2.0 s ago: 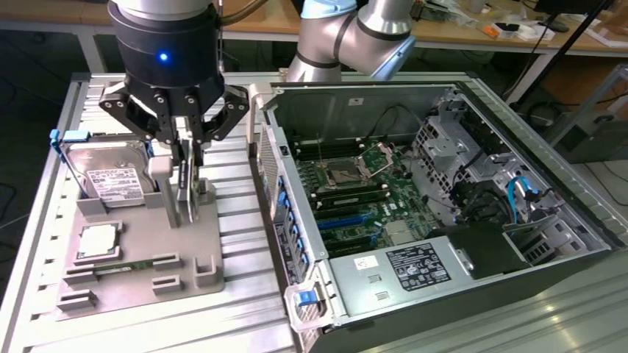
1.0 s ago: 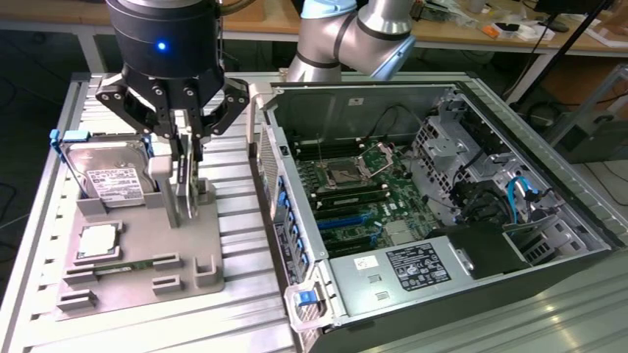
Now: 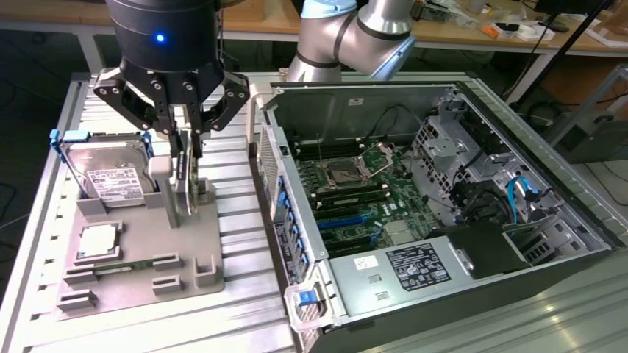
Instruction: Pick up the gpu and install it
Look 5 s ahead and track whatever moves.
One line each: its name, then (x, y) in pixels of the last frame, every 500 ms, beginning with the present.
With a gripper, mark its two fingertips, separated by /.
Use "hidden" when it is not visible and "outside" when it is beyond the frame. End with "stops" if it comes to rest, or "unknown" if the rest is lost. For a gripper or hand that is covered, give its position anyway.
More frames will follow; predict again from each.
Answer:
graphics card: (185, 169) (185, 168) (185, 166) (185, 165) (184, 163) (184, 160) (184, 158) (183, 156) stops
gripper: (195, 152)/(179, 153) (195, 151)/(179, 152) (195, 150)/(178, 150) (194, 148)/(178, 148) (194, 146)/(178, 146) (194, 143)/(177, 143) (193, 141)/(177, 141) stops

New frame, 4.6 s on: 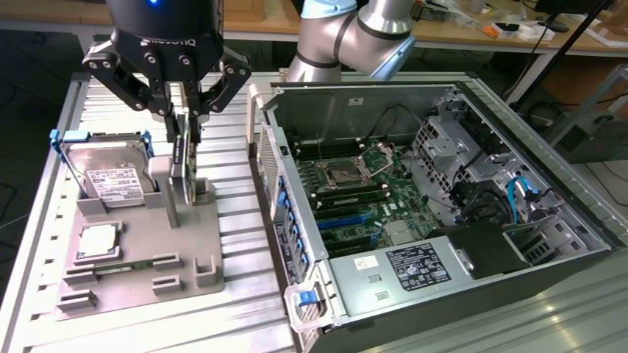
graphics card: (182, 154) (187, 153) (197, 152) (216, 151) (217, 151) (219, 151) (221, 151) (224, 151) (227, 151) (230, 151) (233, 150)
gripper: (193, 137)/(176, 137) (194, 137)/(177, 137) (199, 137)/(182, 137) (214, 136)/(198, 136) (225, 135)/(209, 135) (226, 135)/(210, 135) (228, 135)/(212, 135) (230, 134)/(214, 134) (233, 134)/(217, 134) (236, 134)/(220, 134) (240, 134)/(224, 134)

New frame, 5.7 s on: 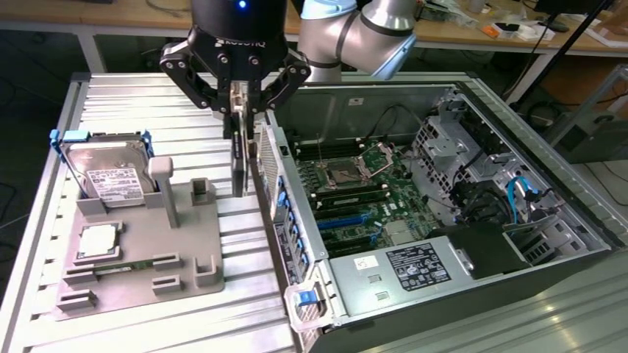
graphics card: (239, 150) (244, 150) (248, 149) (252, 149) (256, 148) (260, 148) (263, 148) (266, 148) (269, 148) stops
gripper: (245, 133)/(230, 133) (249, 133)/(234, 133) (253, 133)/(237, 133) (256, 133)/(240, 133) (259, 132)/(244, 132) (263, 132)/(248, 132) (266, 132)/(251, 132) (269, 132)/(254, 132) (272, 131)/(257, 131) (275, 131)/(260, 131) (277, 131)/(262, 131)

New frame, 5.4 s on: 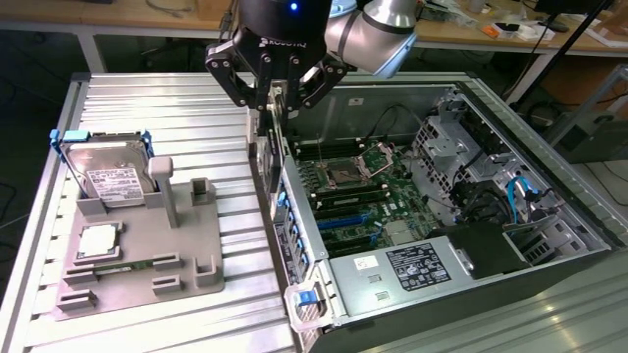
graphics card: (275, 146) (275, 145) (275, 144) (276, 144) (279, 144) (282, 144) (286, 144) (290, 143) (294, 143) (297, 143) (300, 143)
gripper: (277, 131)/(263, 131) (277, 129)/(263, 129) (277, 128)/(262, 128) (278, 128)/(263, 128) (280, 128)/(266, 128) (285, 128)/(270, 128) (289, 127)/(274, 127) (292, 127)/(278, 127) (295, 127)/(281, 127) (298, 127)/(284, 127) (301, 126)/(287, 126)

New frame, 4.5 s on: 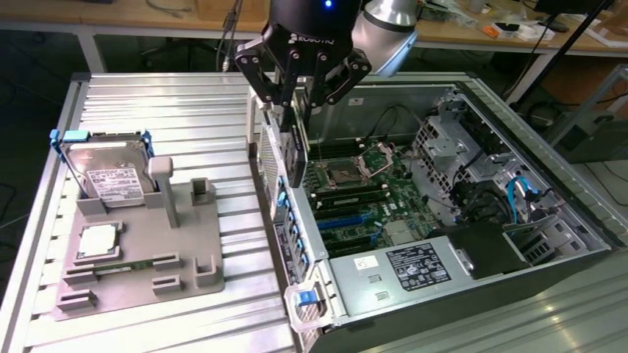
graphics card: (297, 143) (300, 143) (303, 142) (307, 142) (311, 142) (315, 141) (319, 141) (323, 141) (325, 141) (327, 140) (330, 140)
gripper: (298, 127)/(284, 127) (301, 126)/(287, 126) (305, 126)/(291, 126) (309, 126)/(295, 126) (312, 126)/(298, 126) (316, 125)/(302, 125) (320, 125)/(306, 125) (323, 125)/(310, 125) (326, 125)/(312, 125) (328, 125)/(315, 125) (332, 124)/(318, 124)

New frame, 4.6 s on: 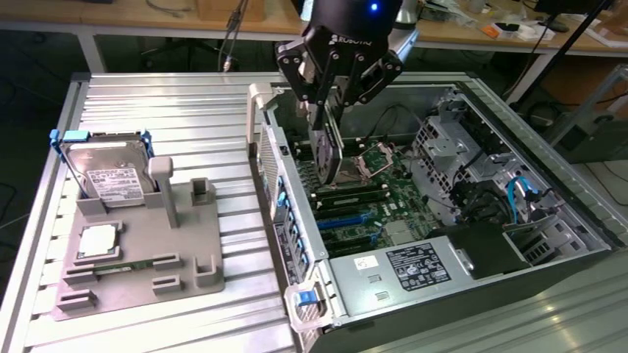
graphics card: (328, 140) (331, 140) (334, 140) (338, 140) (340, 140) (343, 139) (345, 139) (348, 139) (351, 139) (354, 138) (357, 138)
gripper: (329, 125)/(315, 125) (332, 124)/(319, 124) (335, 124)/(322, 124) (338, 124)/(324, 124) (341, 124)/(327, 124) (343, 124)/(330, 123) (346, 123)/(333, 123) (348, 123)/(335, 123) (351, 123)/(338, 123) (354, 123)/(341, 123) (357, 123)/(345, 122)

